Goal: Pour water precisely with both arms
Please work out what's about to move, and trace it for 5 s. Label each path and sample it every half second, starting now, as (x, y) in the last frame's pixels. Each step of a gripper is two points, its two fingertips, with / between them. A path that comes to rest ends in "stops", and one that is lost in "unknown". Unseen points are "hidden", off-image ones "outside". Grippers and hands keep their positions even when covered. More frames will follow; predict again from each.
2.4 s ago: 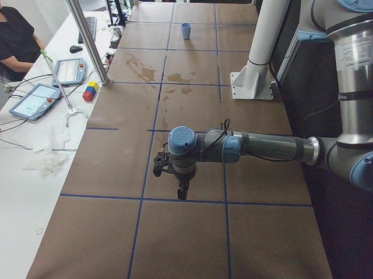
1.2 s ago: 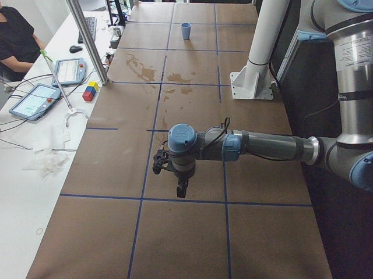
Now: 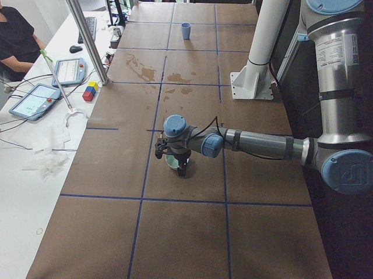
light green bowl: (177, 161) (177, 161) (177, 161) (177, 161) hidden hidden (183, 86) (181, 83) (180, 80) stops
robot's left gripper: (185, 174)/(187, 157) (178, 178)/(179, 161) (180, 178)/(180, 163) (180, 172)/(181, 169) (172, 150)/(172, 150) (175, 118)/(175, 118) (182, 97)/(182, 97) (182, 89)/(182, 88) (180, 85)/(180, 85) (180, 85)/(180, 84) (179, 84)/(180, 76)

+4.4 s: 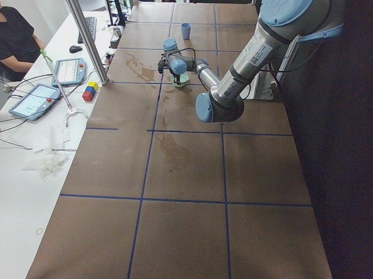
robot's left gripper: (180, 85)/(180, 84) (179, 85)/(180, 79) (181, 82)/(181, 72) (181, 83)/(181, 72) (180, 82)/(181, 71) stops
robot's right gripper: (196, 4)/(192, 1) (195, 5)/(191, 3) (190, 12)/(187, 8) (188, 17)/(186, 13) (188, 17)/(187, 13) (189, 19)/(188, 15) (191, 22)/(189, 17) (191, 25)/(191, 19) (193, 27)/(192, 21) (192, 31)/(192, 25) (192, 31)/(191, 25)

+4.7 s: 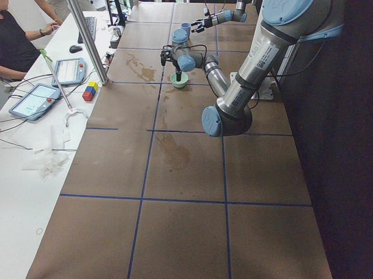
blue cup: (186, 31) (186, 31) (186, 31) (186, 31) (186, 31) (186, 31) (185, 31) (185, 31) (181, 32) (176, 34) hidden
robot's right gripper: (192, 31)/(192, 25) (191, 31)/(191, 25) (189, 31)/(189, 25) (188, 32)/(188, 26) (186, 33)/(186, 27) (186, 33)/(186, 27) (185, 35)/(185, 28) (184, 35)/(185, 29) (181, 34)/(180, 28) (174, 40)/(173, 33) (174, 49)/(173, 41)

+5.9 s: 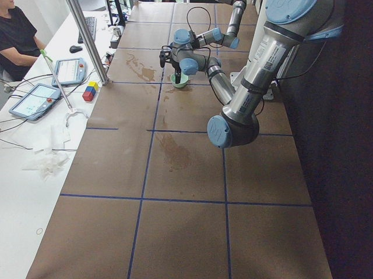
robot's right gripper: (176, 57)/(173, 48) (175, 60)/(172, 50) (176, 62)/(172, 52) (179, 64)/(175, 54) (181, 65)/(177, 56) (181, 65)/(177, 56) (181, 64)/(176, 56) stops

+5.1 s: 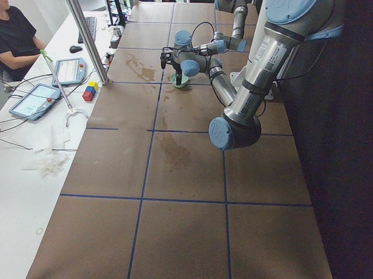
robot's right gripper: (179, 63)/(175, 54) (179, 63)/(175, 53) (179, 57)/(177, 47) (179, 50)/(178, 41) (180, 40)/(179, 32) (182, 32)/(182, 25) (186, 29)/(185, 23) (186, 29)/(185, 24) (185, 33)/(184, 27) stops

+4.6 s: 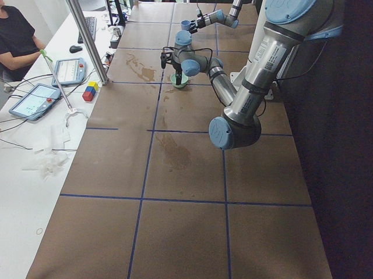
robot's left gripper: (178, 85)/(178, 72) (178, 84)/(178, 71) (179, 83)/(178, 71) (179, 84)/(178, 71) (179, 84)/(178, 72) (178, 86)/(178, 74) (177, 88)/(176, 76) (178, 89)/(176, 79) (181, 89)/(179, 80) (182, 89)/(181, 83) (184, 90)/(183, 85)
robot's right gripper: (185, 32)/(185, 27) (186, 32)/(185, 27) (186, 32)/(186, 26) (186, 29)/(185, 24) (186, 24)/(185, 19) (182, 18)/(181, 13) (173, 10)/(172, 5) outside outside outside outside

